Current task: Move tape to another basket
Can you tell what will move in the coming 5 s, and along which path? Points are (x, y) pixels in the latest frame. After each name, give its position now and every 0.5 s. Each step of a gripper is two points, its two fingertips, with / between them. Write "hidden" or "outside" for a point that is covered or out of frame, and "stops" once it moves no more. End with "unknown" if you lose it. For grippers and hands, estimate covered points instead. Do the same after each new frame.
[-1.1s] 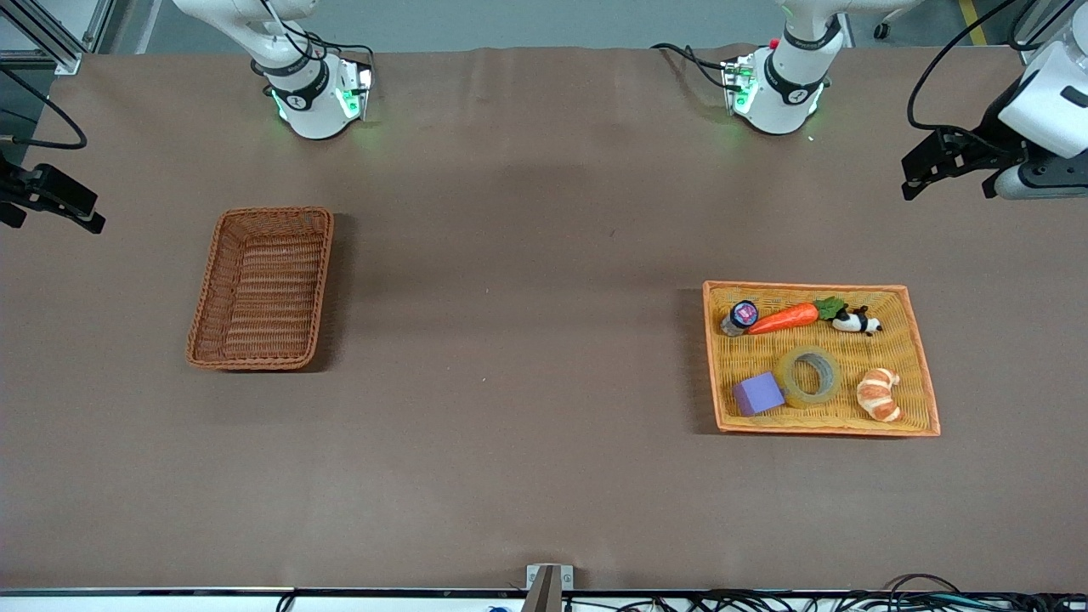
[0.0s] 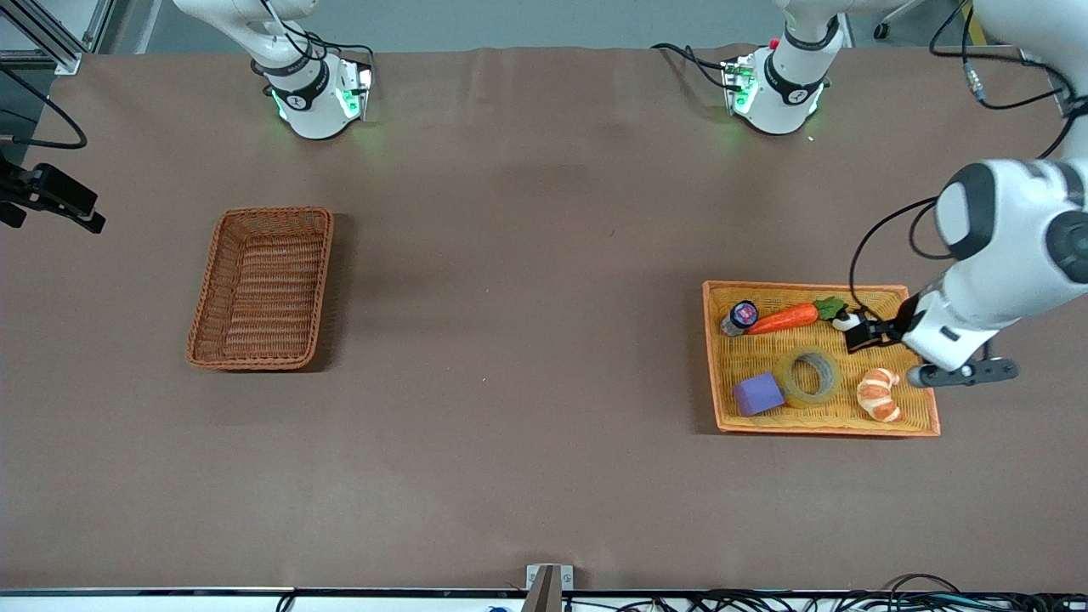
yellowish tape roll: (808, 376) (808, 376) (808, 377) (814, 382) (744, 340) (591, 317) (508, 320) stops
robot's left gripper: (852, 348)/(906, 343) (816, 376)/(858, 372) (818, 381)/(833, 380) (843, 385)/(854, 384) (772, 335)/(785, 334) (596, 310)/(607, 308) (524, 312)/(534, 310) (527, 338)/(568, 329) (718, 349)/(777, 323) (837, 310)/(908, 294) (935, 241)/(1009, 234)
robot's right gripper: (25, 221)/(98, 226) (25, 221)/(98, 226) (25, 221)/(97, 226) (25, 221)/(97, 226) (24, 221)/(97, 226) (24, 221)/(97, 226) (24, 221)/(97, 226) (28, 220)/(101, 226) (224, 244)/(289, 244) (401, 289)/(451, 290) (462, 307)/(506, 310)

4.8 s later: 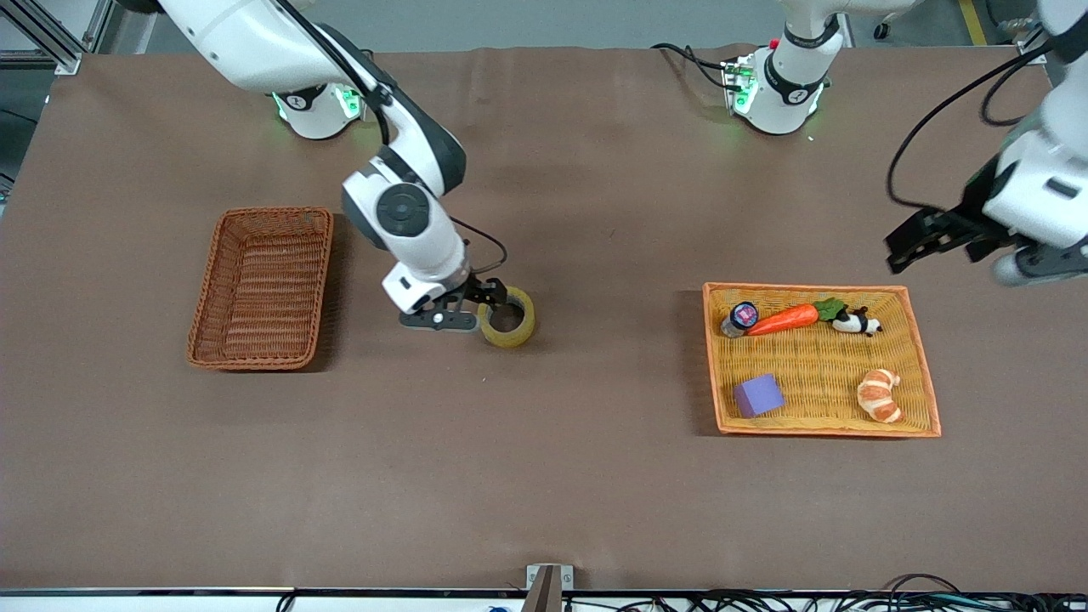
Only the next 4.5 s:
yellowish tape roll: (507, 316) (507, 316) (500, 316) (424, 309) (263, 287) (260, 278) (272, 280) stops
robot's left gripper: (889, 270)/(961, 259) (939, 222)/(1012, 215) (947, 218)/(1021, 215) (937, 215)/(1011, 213) (929, 213)/(1003, 212) stops
robot's right gripper: (445, 303)/(491, 305) (465, 309)/(507, 310) (479, 317)/(490, 318) (391, 306)/(402, 308) (219, 294)/(232, 292) (225, 289)/(236, 286) (245, 290)/(255, 288) (209, 299)/(244, 294) (100, 260)/(159, 256) (55, 210)/(121, 218)

